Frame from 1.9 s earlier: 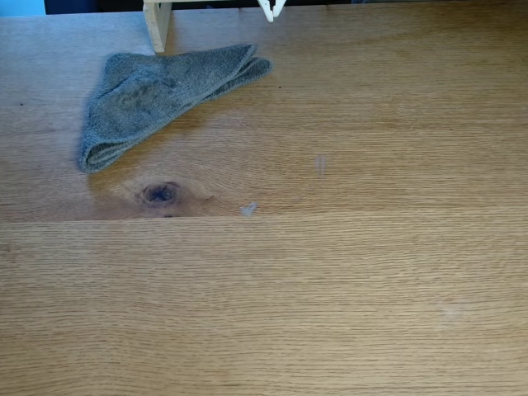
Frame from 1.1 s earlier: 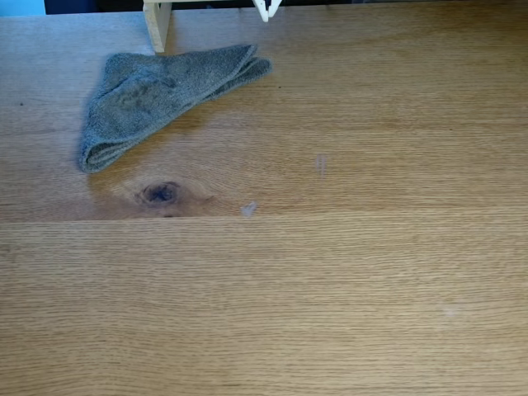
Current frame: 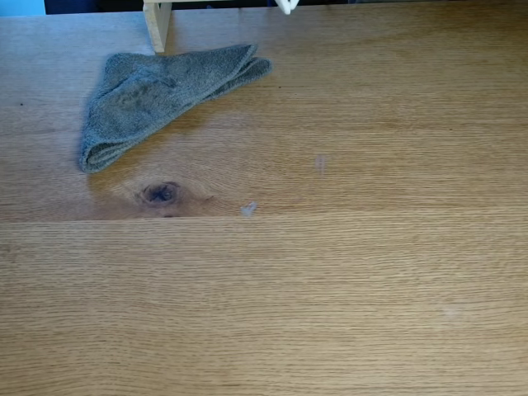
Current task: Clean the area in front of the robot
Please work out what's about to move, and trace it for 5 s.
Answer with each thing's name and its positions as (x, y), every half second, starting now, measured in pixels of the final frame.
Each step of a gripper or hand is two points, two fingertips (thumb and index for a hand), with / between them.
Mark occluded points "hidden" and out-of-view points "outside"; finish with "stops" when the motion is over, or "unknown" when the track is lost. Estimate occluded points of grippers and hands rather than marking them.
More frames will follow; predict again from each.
grey folded cloth: (157, 95) (157, 95) (157, 95) (153, 97) (144, 101) (140, 103) (170, 77) (312, 56) (326, 126) (340, 153) (288, 164)
white robot gripper: (287, 14)/(292, 9) (244, 44)/(286, 41) (184, 66)/(241, 72) (128, 80)/(168, 94) (120, 96)/(140, 108) (116, 104)/(123, 113) (144, 73)/(151, 81) (298, 45)/(326, 40) (317, 134)/(339, 125) (332, 167)/(354, 150) (272, 176)/(288, 169)
human hand: outside outside outside (475, 13)/(472, 26) (461, 34)/(458, 50) (471, 28)/(465, 45) outside outside outside outside outside

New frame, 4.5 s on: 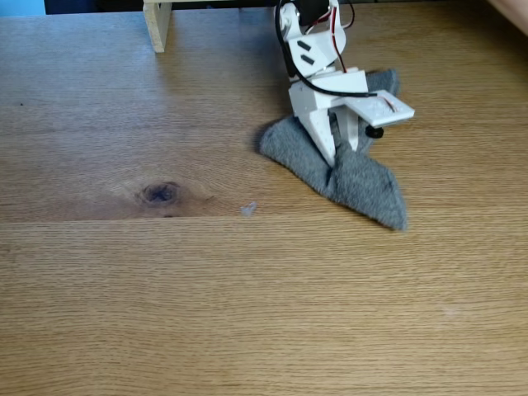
grey folded cloth: (340, 153) (288, 164) (235, 175) (271, 146) (302, 142) (241, 181) (214, 171) (235, 112) (200, 62) (118, 46) (114, 87)
white robot gripper: (332, 167)/(354, 150) (272, 176)/(288, 169) (211, 185)/(223, 189) (254, 159)/(270, 159) (289, 156)/(311, 151) (218, 192)/(234, 194) (186, 177)/(200, 184) (209, 111)/(224, 118) (172, 55)/(187, 63) (83, 31)/(98, 41) (77, 59)/(105, 72)

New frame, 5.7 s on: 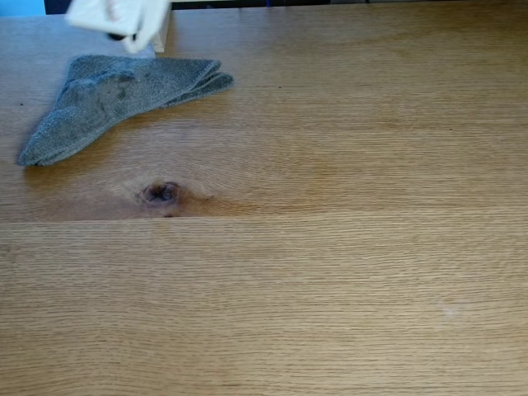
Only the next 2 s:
white robot gripper: (130, 52)/(137, 49) (235, 34)/(241, 29) (251, 27)/(257, 23) (264, 25)/(269, 20) (270, 22)/(275, 17)

